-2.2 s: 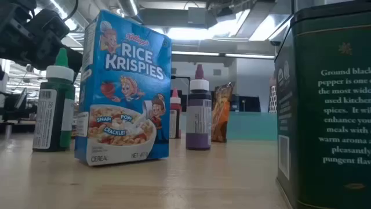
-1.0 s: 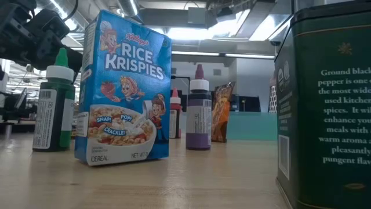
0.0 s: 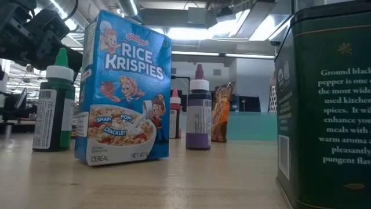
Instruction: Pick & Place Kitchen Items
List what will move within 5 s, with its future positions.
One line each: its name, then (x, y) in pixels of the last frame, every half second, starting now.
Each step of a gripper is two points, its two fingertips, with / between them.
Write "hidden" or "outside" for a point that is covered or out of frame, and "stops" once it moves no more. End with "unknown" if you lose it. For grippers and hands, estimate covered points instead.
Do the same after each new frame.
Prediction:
robot's left gripper: (90, 64)/(89, 63) (89, 64)/(89, 63) (90, 64)/(89, 63) (92, 64)/(92, 64) (99, 50)/(99, 50) (100, 50)/(100, 49) (101, 46)/(101, 46) (100, 16)/(99, 15) outside outside outside
robot's right gripper: (307, 36)/(307, 36) (307, 36)/(307, 36) (307, 36)/(307, 36) (307, 36)/(306, 36) (309, 10)/(309, 10) outside outside outside/(287, 11) (297, 26)/(305, 37) (296, 50)/(308, 58) (290, 67)/(308, 73)

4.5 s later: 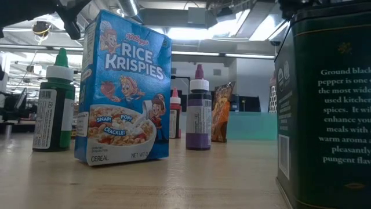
small grey-green package: hidden hidden hidden hidden hidden hidden hidden hidden hidden (260, 43) (211, 10)
robot's right gripper: (296, 50)/(308, 58) (290, 67)/(308, 73) (288, 81)/(308, 84) (288, 82)/(307, 85) (292, 81)/(310, 85) (288, 98)/(306, 98) (290, 109)/(306, 108) (294, 116)/(306, 114) (305, 103)/(315, 100) (271, 44)/(280, 49) outside/(220, 1)

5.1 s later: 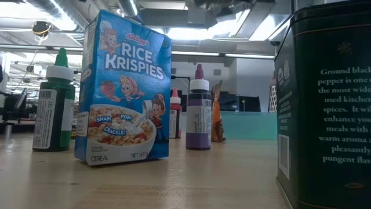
small grey-green package: (198, 2) hidden hidden hidden hidden hidden hidden (176, 1) (176, 1) (171, 1) (164, 2)

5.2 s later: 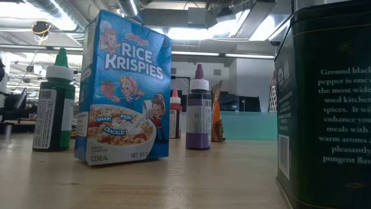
robot's left gripper: outside (132, 29)/(139, 24) (139, 51)/(146, 44) outside outside outside outside outside outside outside outside

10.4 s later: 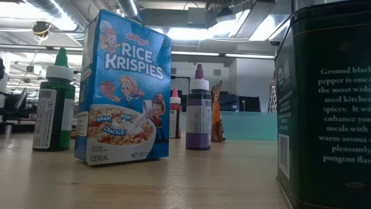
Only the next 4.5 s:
robot's left gripper: outside outside (139, 16)/(134, 16) (119, 60)/(116, 57) (117, 80)/(114, 78) (115, 99)/(112, 98) (115, 105)/(112, 105) (116, 106)/(114, 106) (115, 112)/(113, 111) (116, 104)/(114, 104)

